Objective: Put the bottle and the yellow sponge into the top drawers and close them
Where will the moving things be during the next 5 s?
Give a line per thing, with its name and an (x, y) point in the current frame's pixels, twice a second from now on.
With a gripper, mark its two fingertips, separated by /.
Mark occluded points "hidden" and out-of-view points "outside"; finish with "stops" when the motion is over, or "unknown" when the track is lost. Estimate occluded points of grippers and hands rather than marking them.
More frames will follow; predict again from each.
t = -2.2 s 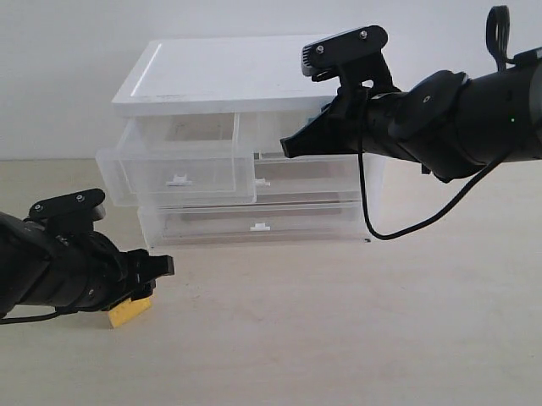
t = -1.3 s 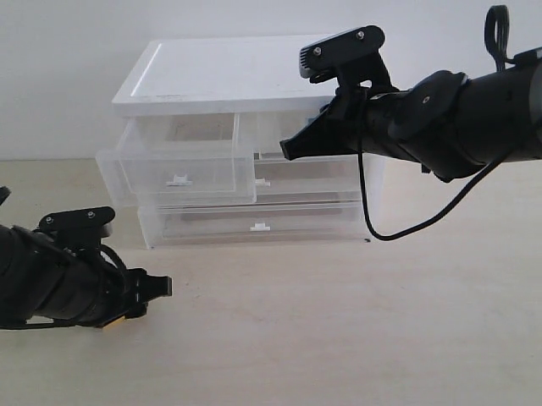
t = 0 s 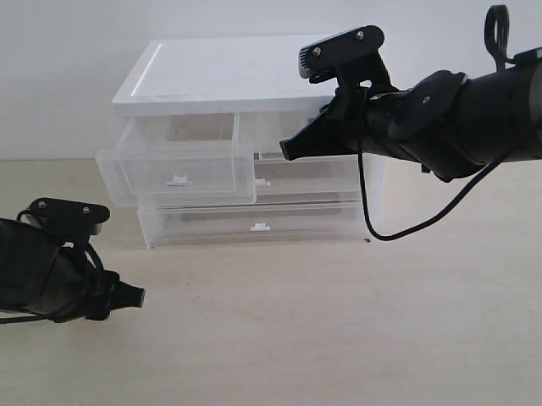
yellow wedge sponge: hidden (45, 231) (49, 140) (100, 112) (144, 90) (167, 85) (171, 96) (171, 107) (172, 109) (173, 111) (188, 166)
robot's left gripper: (60, 294)/(102, 299) (19, 245)/(67, 250) (29, 156)/(78, 163) (87, 122)/(131, 130) (126, 94)/(167, 102) (151, 100)/(190, 108) (159, 119)/(197, 127) (159, 125)/(196, 132) (159, 125)/(196, 132) (163, 127)/(201, 134) (158, 127)/(207, 134)
robot's right gripper: (325, 122)/(325, 122) (325, 122)/(325, 122) (324, 121)/(324, 121) (314, 127)/(330, 120) stops

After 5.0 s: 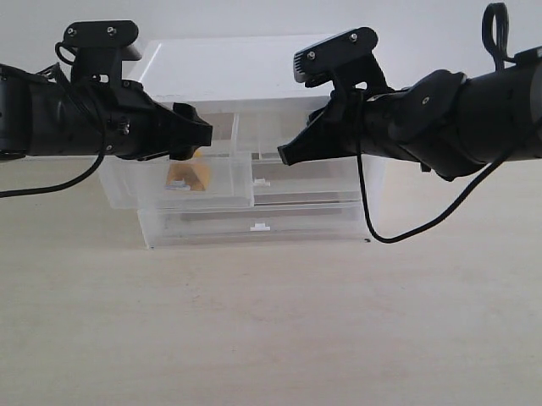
yellow wedge sponge: (188, 166) (188, 166) (188, 166) (188, 166) (188, 166) (188, 166) (192, 165) (209, 164) (209, 164) (205, 164) (186, 166)
robot's left gripper: (158, 127)/(207, 134) (134, 123)/(187, 130) (95, 145)/(150, 154) (47, 110)/(110, 119) (10, 112)/(73, 121) (9, 111)/(72, 119) (11, 111)/(74, 119) (18, 116)/(80, 124) stops
robot's right gripper: (312, 128)/(328, 121) (311, 126)/(327, 119) (293, 118)/(310, 110) (221, 118)/(239, 109) (172, 126)/(190, 118) (166, 142)/(166, 142) (173, 148)/(173, 148) (193, 123)/(193, 123) (218, 120)/(218, 120) (223, 143)/(224, 143) (208, 143)/(209, 143)

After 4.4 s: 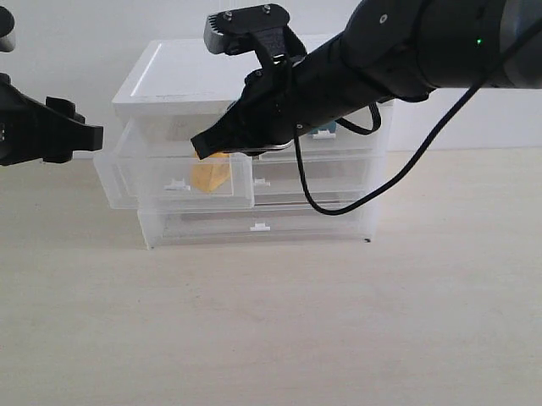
yellow wedge sponge: (209, 164) (190, 166) (170, 168) (161, 169) (159, 170) (156, 171) (156, 171) (163, 166) (185, 160) (197, 135) (199, 152)
robot's left gripper: (19, 116)/(80, 126) (19, 116)/(80, 126) (19, 115)/(80, 126) (21, 115)/(82, 126) (31, 115)/(91, 127) (11, 114)/(74, 127) stops
robot's right gripper: (222, 141)/(222, 141) (221, 138)/(222, 138) (154, 124)/(154, 124) (185, 124)/(185, 124) (166, 128)/(198, 121) (130, 141)/(165, 134) (137, 151)/(170, 142) (153, 147)/(167, 142) (177, 142)/(189, 136) (180, 106)/(191, 100) (185, 132)/(195, 125)

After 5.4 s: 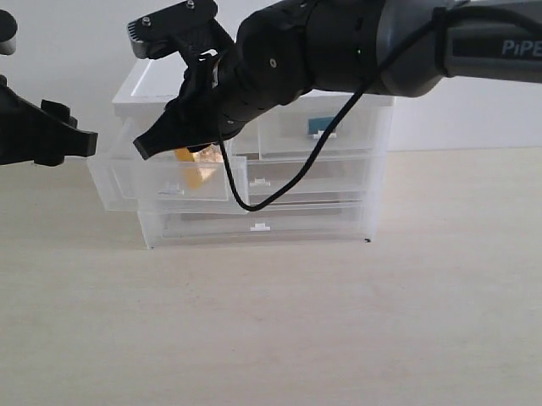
yellow wedge sponge: (197, 164) (182, 171) (175, 174) (175, 174) (175, 174) (187, 156) (190, 144) (188, 135) hidden hidden (185, 132)
small clear plastic drawer: (173, 167) (173, 167) (173, 167) (173, 167) (173, 167) (186, 150) (191, 140) (192, 133) stops
robot's left gripper: (9, 114)/(72, 127) (9, 114)/(72, 127) (41, 124)/(47, 125) (101, 157)/(105, 158) (145, 203)/(148, 204) (173, 166)/(176, 167) (185, 149)/(187, 150) (189, 127)/(192, 128) (203, 132)/(205, 133) (194, 121)/(196, 122) (147, 104)/(150, 105)
robot's right gripper: (177, 135)/(197, 124) (169, 128)/(194, 115) (255, 79)/(255, 78) (309, 97)/(309, 97) (360, 125)/(360, 125) (358, 121)/(358, 121) (355, 123)/(356, 122) (355, 123)/(355, 123) (353, 122)/(354, 122) (352, 122)/(352, 122) (351, 127)/(351, 127)

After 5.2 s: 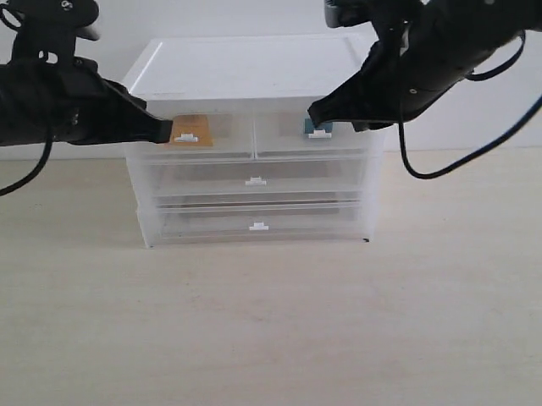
robot's left gripper: (138, 109)/(141, 110) (105, 140)/(108, 141) (134, 197)/(137, 198) (135, 198)/(137, 198) outside outside outside outside outside outside outside
robot's right gripper: (359, 123)/(359, 123) (413, 137)/(413, 137) (462, 204)/(462, 204) (463, 207)/(463, 207) stops

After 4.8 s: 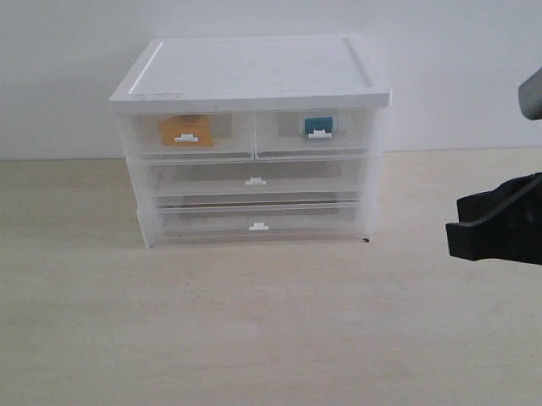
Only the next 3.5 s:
robot's right gripper: (465, 207)/(466, 207) (465, 207)/(466, 207) (464, 205)/(465, 205) (520, 187)/(520, 187) outside outside stops

